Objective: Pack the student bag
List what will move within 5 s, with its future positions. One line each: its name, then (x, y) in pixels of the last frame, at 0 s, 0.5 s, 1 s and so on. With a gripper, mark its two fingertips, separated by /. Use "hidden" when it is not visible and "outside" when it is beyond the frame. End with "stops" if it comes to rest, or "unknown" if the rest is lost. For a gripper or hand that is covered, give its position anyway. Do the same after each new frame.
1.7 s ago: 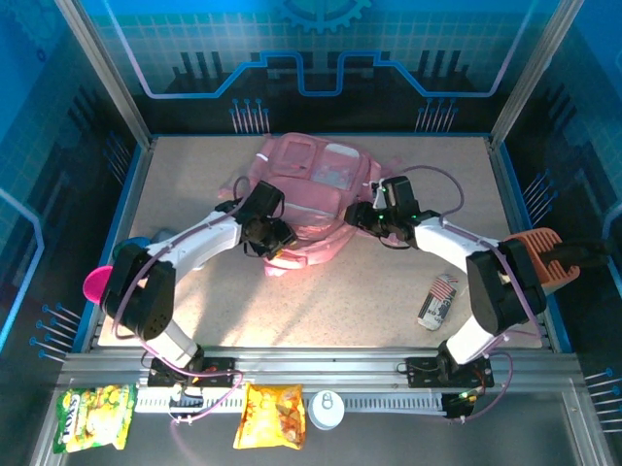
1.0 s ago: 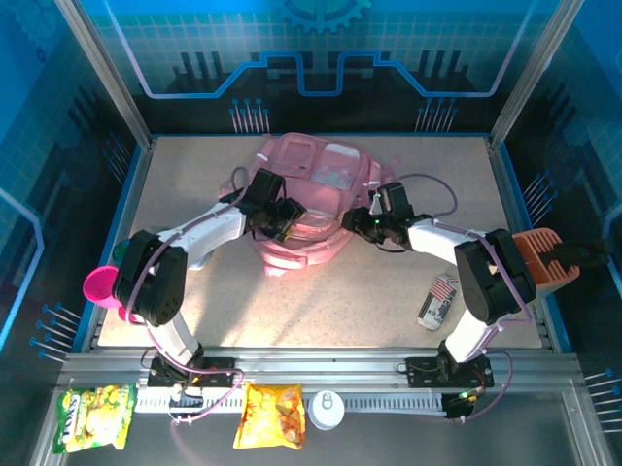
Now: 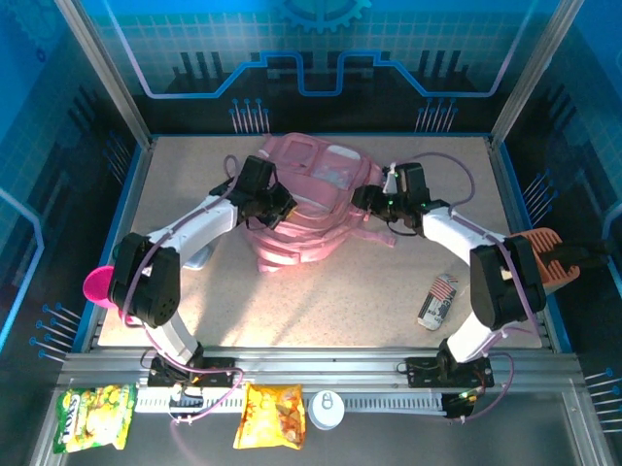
robot's left gripper: (294, 209)/(294, 209) (291, 203)/(291, 203) (288, 202)/(289, 201) (285, 199)/(285, 198) (284, 199)/(284, 198) (284, 198)/(284, 198) (284, 198)/(284, 198) (285, 198)/(285, 197) (286, 200)/(287, 199) stops
robot's right gripper: (353, 199)/(367, 205) (346, 188)/(363, 196) (338, 195)/(351, 203) (341, 206)/(350, 210) (343, 210)/(350, 212) (346, 211)/(351, 213) (350, 214)/(351, 214) (341, 219)/(343, 220) (336, 226)/(337, 226) (321, 239)/(322, 239) (330, 234)/(343, 233)

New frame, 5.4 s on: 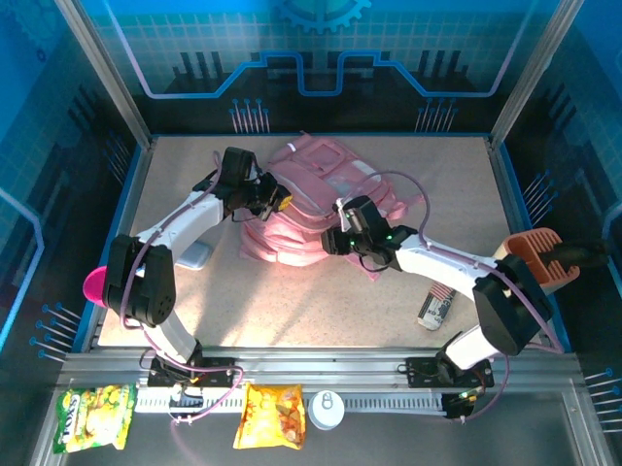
pink backpack: (318, 199) (318, 199) (318, 199) (326, 199) stops
robot's left gripper: (290, 199)/(291, 199) (290, 199)/(291, 199) (292, 200)/(292, 200) (304, 205)/(304, 205) (307, 206)/(307, 205) (306, 208)/(307, 207) (303, 210)/(306, 204) (298, 228)/(310, 224) (313, 239)/(322, 242) (308, 237)/(316, 240) (312, 237)/(313, 237)
robot's right gripper: (325, 239)/(339, 235) (326, 237)/(334, 235) (324, 239)/(325, 239) (306, 242)/(308, 241) (332, 232)/(344, 236) (339, 227)/(345, 236) (337, 226)/(339, 228) (337, 219)/(338, 221) stops

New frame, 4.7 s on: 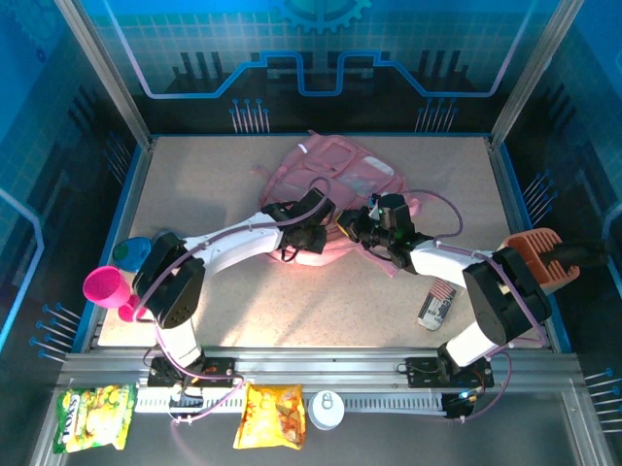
pink backpack: (330, 199) (330, 199) (329, 197) (331, 197) (335, 199) (335, 200) (335, 200) (338, 201) (343, 203) (347, 204) (353, 205)
robot's left gripper: (309, 238)/(317, 241) (304, 234)/(305, 234) (302, 229)/(302, 229) (320, 229)/(320, 229) (334, 236)/(334, 236) (336, 235)/(336, 235) (335, 236)/(335, 236) (307, 235)/(307, 235) (301, 233)/(301, 233) (317, 237)/(317, 237) (334, 244)/(335, 244)
robot's right gripper: (337, 219)/(338, 221) (340, 217)/(341, 219) (343, 205)/(345, 207) (361, 202)/(367, 213) (359, 211)/(365, 226) (358, 213)/(362, 223) (358, 220)/(359, 223) (367, 219)/(368, 220) (381, 218)/(382, 221) (368, 219)/(374, 233) (365, 224)/(369, 234)

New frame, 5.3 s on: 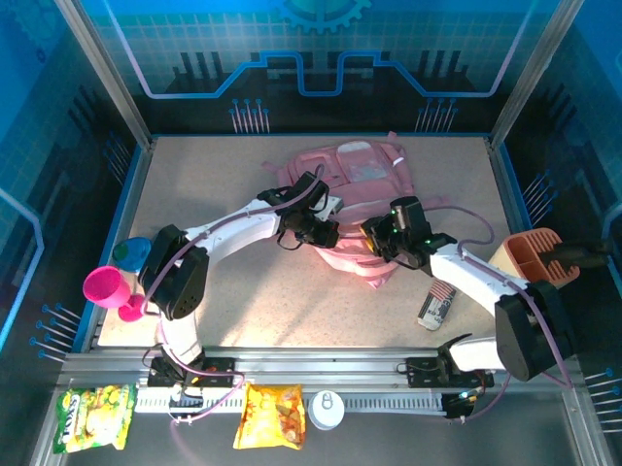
pink backpack: (353, 205) (352, 205) (350, 204) (344, 202) stops
light blue pencil case: hidden (184, 249) (184, 249) (184, 249) (187, 250) (207, 253) (232, 255) (233, 255) (241, 252) (254, 246) (268, 232)
robot's left gripper: (335, 243)/(335, 243) (318, 234)/(318, 234) (296, 205)/(302, 205) (229, 226)/(257, 220) (187, 246)/(214, 232) (226, 253)/(251, 243) (225, 248)/(252, 231) (208, 264)/(231, 239) (216, 261)/(235, 240) (240, 248)/(252, 232) (267, 226)/(278, 209)
robot's right gripper: (363, 229)/(367, 239) (365, 230)/(366, 231) (364, 229)/(365, 231) (332, 220)/(342, 231) (335, 211)/(357, 224) (337, 212)/(359, 225) (333, 209)/(360, 222) (323, 212)/(352, 223) (320, 216)/(348, 227) (299, 225)/(326, 232) (280, 233)/(300, 240)

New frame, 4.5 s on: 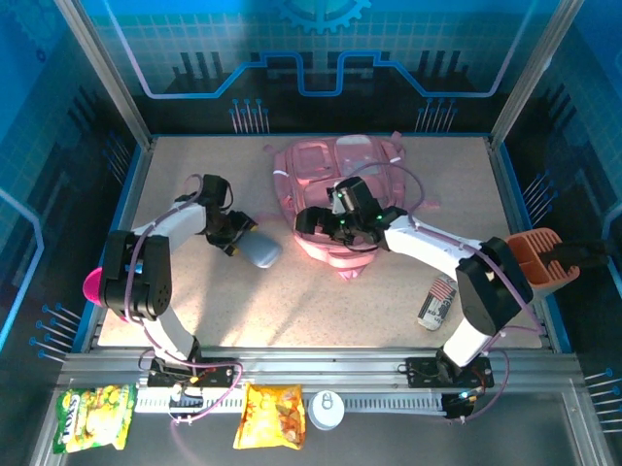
light blue pencil case: (254, 246) (268, 232) (283, 217) (334, 208) (384, 198) (399, 199) (404, 202) (412, 209) (391, 213) (355, 205) (354, 203)
robot's left gripper: (240, 247)/(253, 232) (267, 226)/(278, 209) (260, 223)/(278, 199) (289, 205)/(317, 203) (324, 207)/(340, 223) (326, 209)/(339, 228) (328, 212)/(335, 223) (332, 201)/(333, 203) (337, 181)/(337, 181) stops
robot's right gripper: (299, 226)/(325, 233) (280, 233)/(300, 240) (294, 227)/(302, 231) (355, 197)/(363, 202) (390, 209)/(398, 215) (394, 212)/(403, 218) (395, 213)/(404, 220) (408, 220)/(417, 228) (388, 225)/(395, 233) (353, 207)/(359, 216) (359, 208)/(373, 224)

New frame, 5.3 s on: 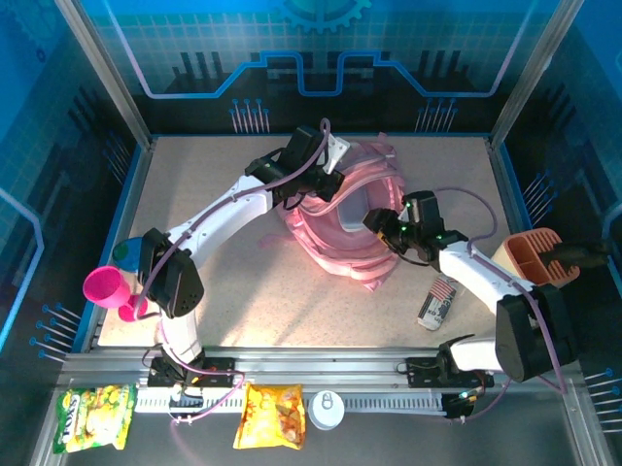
pink backpack: (344, 204) (344, 204) (343, 203) (343, 204) (344, 203) (344, 203) (345, 203) (340, 200) (331, 191) (333, 191) (340, 190)
robot's left gripper: (339, 180)/(339, 180) (340, 181)/(340, 181) (339, 180)/(340, 181) (342, 190)/(355, 196) (303, 201)/(319, 199) (292, 210)/(301, 203) (299, 209)/(304, 204) (299, 203)/(300, 202) (294, 207)/(295, 206) (300, 206)/(300, 206) (310, 208)/(310, 208)
robot's right gripper: (366, 221)/(378, 234) (355, 216)/(360, 222) (349, 199)/(354, 205) (386, 214)/(401, 228) (388, 215)/(407, 230) (383, 215)/(403, 231) (376, 218)/(394, 232) (357, 207)/(373, 217) (353, 181)/(371, 189) (327, 218)/(345, 220) (312, 228)/(321, 230)

